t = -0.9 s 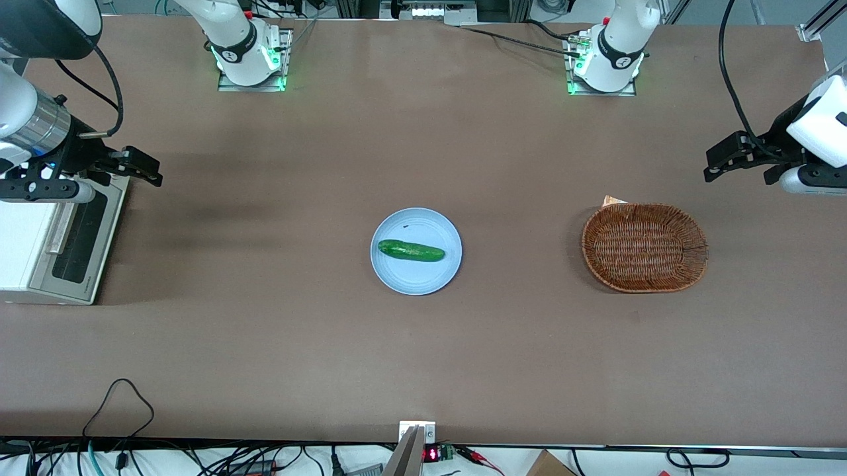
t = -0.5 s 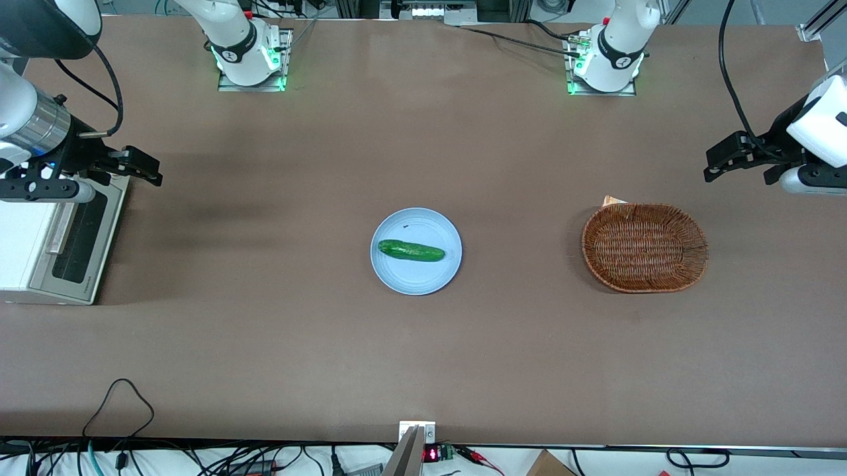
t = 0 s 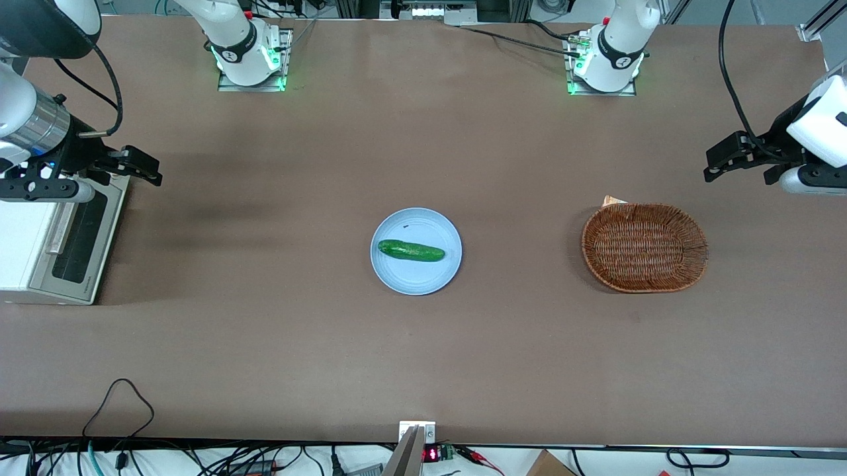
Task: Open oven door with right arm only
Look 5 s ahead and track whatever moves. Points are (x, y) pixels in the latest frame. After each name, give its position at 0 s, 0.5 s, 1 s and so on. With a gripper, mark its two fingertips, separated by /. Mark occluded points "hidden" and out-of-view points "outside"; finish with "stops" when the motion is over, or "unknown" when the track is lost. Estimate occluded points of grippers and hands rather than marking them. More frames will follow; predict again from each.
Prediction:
gripper: (110, 181)/(157, 181) (113, 183)/(160, 183) (113, 183)/(160, 184) (130, 185)/(155, 186) (132, 179)/(134, 179) (79, 160)/(81, 160) (84, 207)/(84, 207) (55, 219)/(55, 219) (57, 223)/(57, 223) (63, 225)/(64, 225) (74, 226)/(74, 227)

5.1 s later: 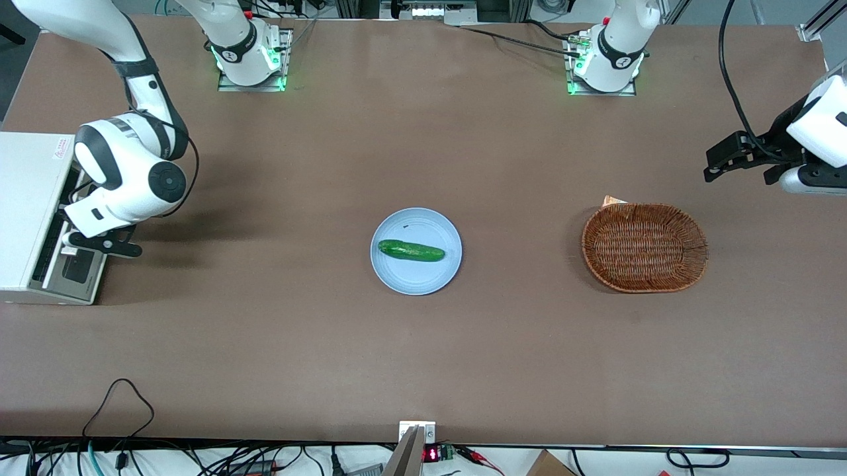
toaster oven door: (83, 239) (102, 240) (115, 241) (126, 244) stops
gripper: (78, 227)/(78, 227) (112, 234)/(113, 234) (139, 240)/(139, 240) (159, 247)/(159, 247) (164, 248)/(164, 248) (167, 247)/(168, 247) (176, 242)/(176, 242) (202, 239)/(205, 239) (191, 214)/(220, 221) (143, 189)/(184, 199) (86, 174)/(130, 179)

